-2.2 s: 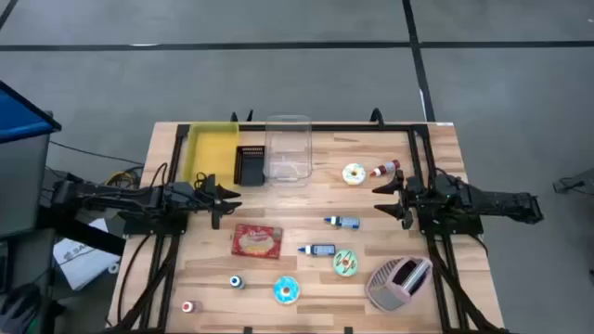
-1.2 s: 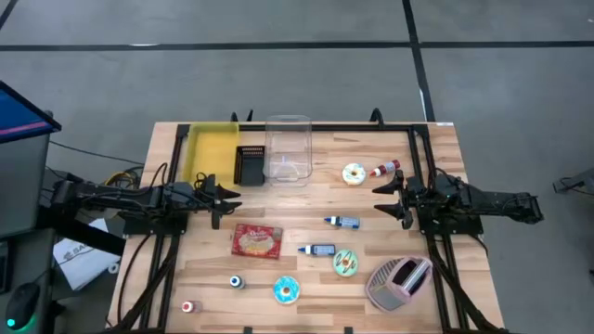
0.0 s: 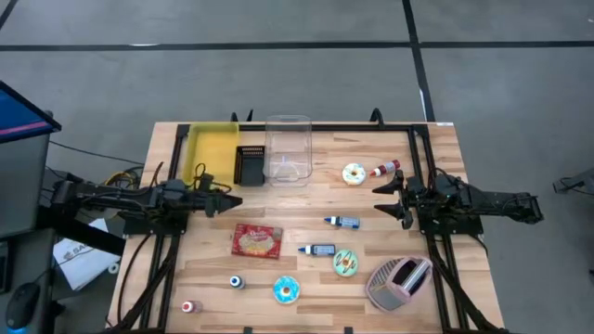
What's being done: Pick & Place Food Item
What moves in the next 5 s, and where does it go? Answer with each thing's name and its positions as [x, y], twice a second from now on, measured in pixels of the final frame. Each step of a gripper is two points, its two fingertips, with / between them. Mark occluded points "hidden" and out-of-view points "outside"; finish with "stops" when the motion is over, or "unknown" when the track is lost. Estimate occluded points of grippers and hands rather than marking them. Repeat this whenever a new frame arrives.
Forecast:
robot's left gripper: [243, 200]/[242, 202] [223, 173]/[216, 174] [232, 185]/[225, 186] [226, 172]/[218, 180] [215, 159]/[207, 168] [230, 153]/[227, 163] [230, 150]/[227, 159] [228, 147]/[225, 157] stops
robot's right gripper: [374, 206]/[372, 192] [374, 198]/[373, 186] [386, 195]/[376, 197] [386, 174]/[375, 170] [339, 193]/[336, 190] [349, 171]/[355, 160] [357, 169]/[367, 159] [350, 173]/[359, 163] [355, 176]/[364, 166] stops

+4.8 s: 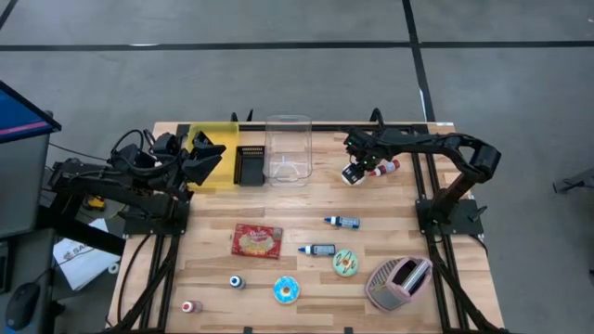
white sprinkled donut: [354, 173] [354, 173] [354, 173] [353, 173] [345, 171] [330, 171] [312, 167] [304, 166] [302, 167] [290, 166] [262, 164]
robot's left gripper: [226, 147]/[222, 156] [226, 148]/[222, 158] [226, 152]/[221, 161] [226, 152]/[221, 161] [243, 165]/[241, 173] [278, 183]/[280, 190] [291, 163]/[297, 173] [296, 166]/[300, 173] [298, 165]/[300, 168] [290, 165]/[291, 166] [247, 167]/[249, 169]
robot's right gripper: [355, 174]/[362, 168] [354, 172]/[360, 167] [355, 176]/[363, 169] [353, 175]/[359, 171] [346, 170]/[351, 167] [328, 171]/[332, 168] [310, 165]/[314, 160] [305, 164]/[309, 159] [305, 165]/[308, 159] [302, 170]/[308, 161] [308, 169]/[314, 159]

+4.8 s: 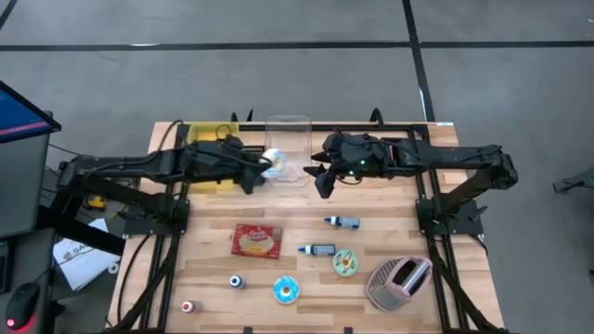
white sprinkled donut: [273, 163] [247, 165] [244, 163] [249, 160] [252, 158] stops
robot's left gripper: [267, 163]/[268, 165] [237, 165]/[238, 167] [245, 161]/[246, 164] [251, 159]/[252, 162] [251, 156]/[252, 159] [250, 160]/[250, 163] [251, 150]/[253, 158] [248, 135]/[251, 144] [243, 180]/[241, 189] [251, 246]/[246, 259] [273, 271]/[266, 285]
robot's right gripper: [304, 168]/[311, 158] [309, 174]/[316, 165] [314, 182]/[321, 174] [316, 188]/[323, 180] [316, 188]/[323, 181] [316, 191]/[324, 183] [316, 191]/[324, 183] [316, 190]/[324, 182] [319, 183]/[327, 175] [322, 196]/[330, 188] [344, 234]/[351, 225]

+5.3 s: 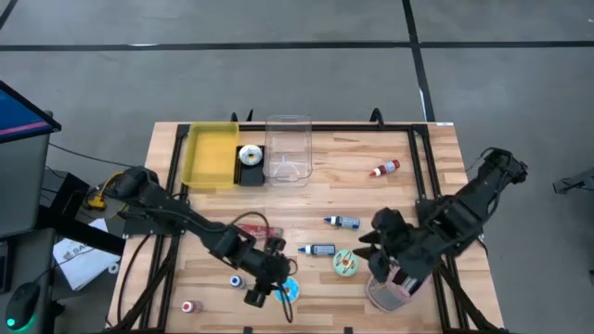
blue frosted donut: [286, 289] [286, 289] [286, 289] [286, 289] [287, 289] [290, 283] [266, 224] [244, 169] [245, 157] [250, 162] [252, 164]
robot's left gripper: [284, 275]/[279, 290] [290, 272]/[287, 286] [291, 275]/[288, 288] [289, 278]/[286, 291] [287, 279]/[285, 289] [293, 275]/[292, 283] [264, 199]/[266, 208] [237, 154]/[240, 162] [244, 146]/[246, 154] [252, 154]/[252, 161] [250, 151]/[251, 161]
robot's right gripper: [354, 251]/[359, 241] [357, 261]/[361, 250] [356, 262]/[360, 251] [356, 263]/[360, 252] [357, 263]/[361, 252] [356, 263]/[360, 252] [353, 256]/[357, 245] [345, 238]/[350, 230] [339, 228]/[346, 220] stops

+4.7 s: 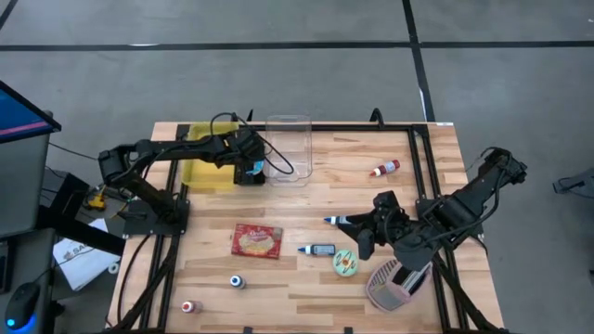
green frosted donut: [345, 263] [345, 263] [345, 263] [345, 263] [345, 263] [345, 263] [345, 263] [344, 263] [345, 264] [336, 227] [328, 215]
robot's left gripper: [251, 153]/[252, 161] [249, 150]/[251, 161] [246, 138]/[248, 150] [254, 164]/[256, 178] [259, 163]/[263, 182] [259, 164]/[263, 183] [259, 166]/[263, 185] [259, 166]/[263, 185] [259, 167]/[263, 184] [268, 178]/[273, 194] [300, 190]/[306, 202]
robot's right gripper: [339, 225]/[346, 219] [339, 225]/[346, 219] [340, 225]/[347, 218] [354, 249]/[362, 242] [348, 256]/[357, 248] [347, 264]/[357, 252] [344, 261]/[354, 249] [348, 264]/[358, 254] [344, 261]/[347, 258] [335, 223]/[338, 221] [320, 194]/[323, 190]

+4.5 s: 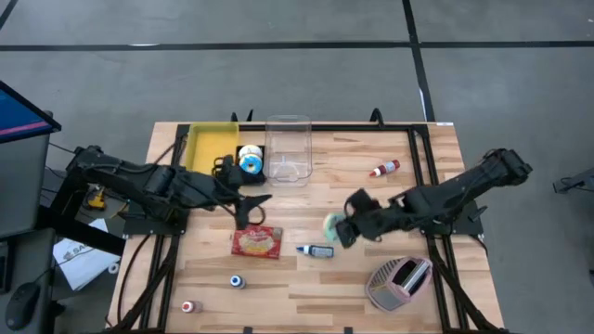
green frosted donut: [336, 227] [328, 215] [319, 203] [311, 191] [307, 192] [304, 192] [301, 193] [297, 302] [281, 316] [273, 323] [273, 323]
robot's left gripper: [268, 178]/[273, 194] [300, 190]/[306, 202] [301, 178]/[308, 188] [307, 184]/[314, 193] [307, 188]/[312, 195] [307, 188]/[312, 194] [291, 177]/[296, 183] [282, 186]/[287, 195] [271, 218]/[273, 232] [262, 242]/[260, 257] [275, 293]/[266, 310]
robot's right gripper: [335, 223]/[338, 221] [320, 194]/[323, 190] [315, 189]/[319, 184] [311, 189]/[315, 184] [311, 189]/[315, 184] [309, 191]/[314, 185] [307, 196]/[313, 188] [307, 200]/[312, 193] [319, 216]/[325, 209] [324, 222]/[330, 215] [330, 239]/[335, 231]

